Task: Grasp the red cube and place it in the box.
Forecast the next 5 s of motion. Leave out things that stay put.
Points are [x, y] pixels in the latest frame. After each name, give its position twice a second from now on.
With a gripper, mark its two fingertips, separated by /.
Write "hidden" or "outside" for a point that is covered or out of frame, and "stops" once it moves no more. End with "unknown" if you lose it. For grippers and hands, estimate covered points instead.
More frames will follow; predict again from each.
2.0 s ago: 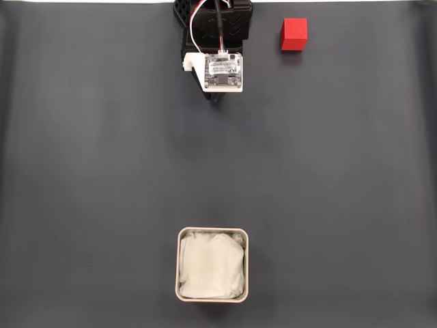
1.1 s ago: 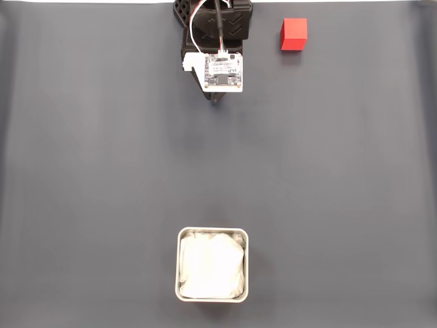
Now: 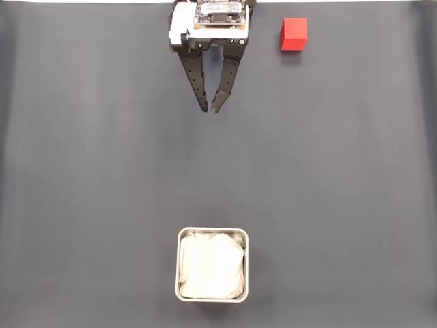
black robot gripper: [206, 111]/[214, 112] [213, 111]/[221, 112] [220, 111]/[228, 112] [243, 104]/[251, 104] [271, 95]/[279, 93] [295, 84]/[305, 80] [309, 69]/[317, 63] [315, 55]/[321, 48] [311, 45]/[316, 38] [306, 36]/[311, 26] [300, 29]/[302, 11]

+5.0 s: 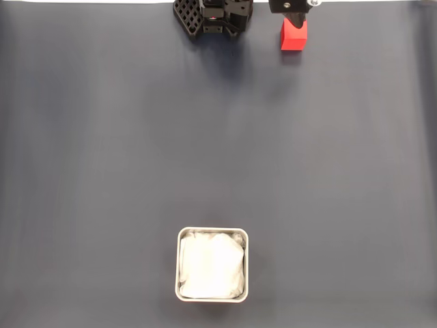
black robot gripper: [299, 28]/[302, 10] [298, 26]/[299, 3] [294, 28]/[294, 3] [292, 38]/[292, 10] [298, 44]/[298, 14] [300, 47]/[299, 16] [297, 50]/[296, 19] [295, 51]/[295, 23] [294, 52]/[295, 28] [296, 52]/[297, 30] [300, 50]/[302, 29]

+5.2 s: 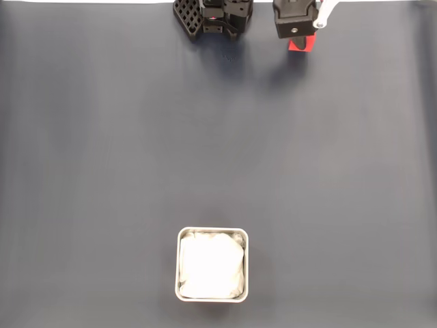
red cube: [302, 36] [322, 41] [337, 54] [346, 73] [342, 104] [320, 144] [297, 185] [274, 210] [255, 230] [235, 244] [220, 254]
black robot gripper: [302, 49]/[304, 28] [321, 55]/[327, 33] [332, 69]/[344, 47] [338, 88]/[357, 65] [330, 119]/[358, 94] [305, 156]/[338, 140] [278, 194]/[317, 188] [256, 218]/[296, 216] [236, 237]/[276, 238] [216, 250]/[255, 254] [201, 259]/[239, 266]

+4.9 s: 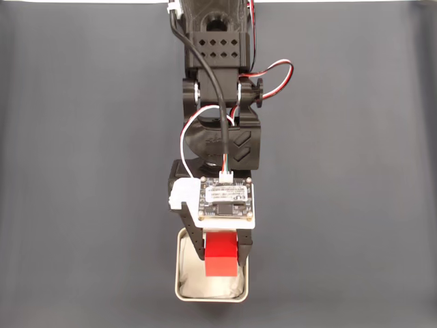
red cube: [221, 254] [210, 256] [210, 256] [210, 274] [212, 271] stops
black robot gripper: [203, 259]/[241, 266] [192, 260]/[230, 268] [191, 261]/[229, 269] [191, 266]/[261, 268] [189, 267]/[270, 266] [189, 267]/[270, 266] [189, 267]/[266, 267] [195, 219]/[226, 222] [202, 152]/[211, 154] [205, 111]/[212, 113] [206, 99]/[212, 102]

